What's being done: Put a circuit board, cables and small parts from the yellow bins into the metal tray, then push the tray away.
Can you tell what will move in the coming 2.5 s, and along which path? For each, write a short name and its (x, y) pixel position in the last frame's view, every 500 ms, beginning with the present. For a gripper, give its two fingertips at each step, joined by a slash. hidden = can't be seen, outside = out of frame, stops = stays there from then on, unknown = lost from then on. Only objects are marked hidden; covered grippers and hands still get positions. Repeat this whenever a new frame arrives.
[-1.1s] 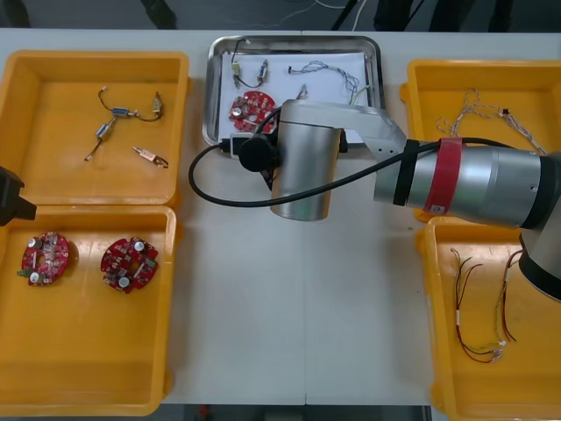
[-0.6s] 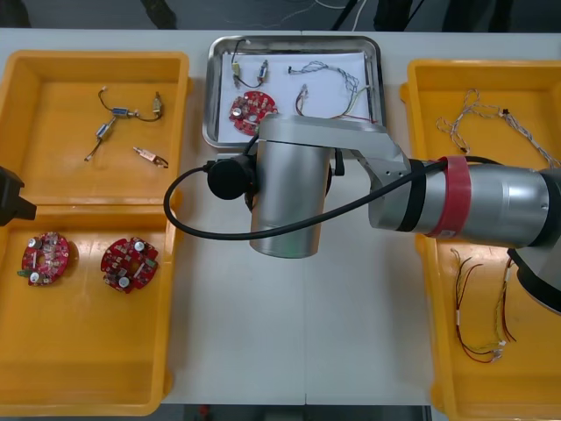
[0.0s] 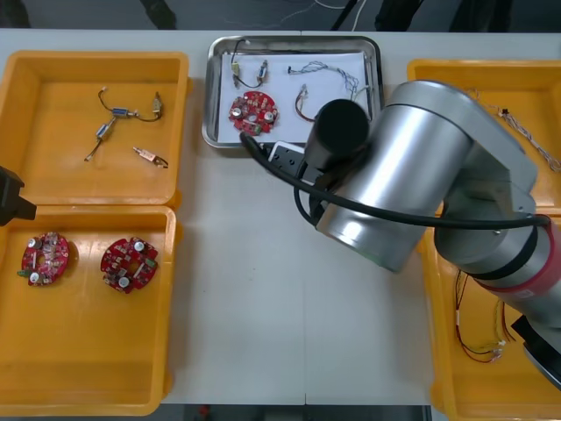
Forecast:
robot's right gripper: (331, 209)/(345, 179) (394, 197)/(419, 175) (502, 204)/(534, 191) (539, 225)/outside (555, 235)/outside (555, 235)/outside

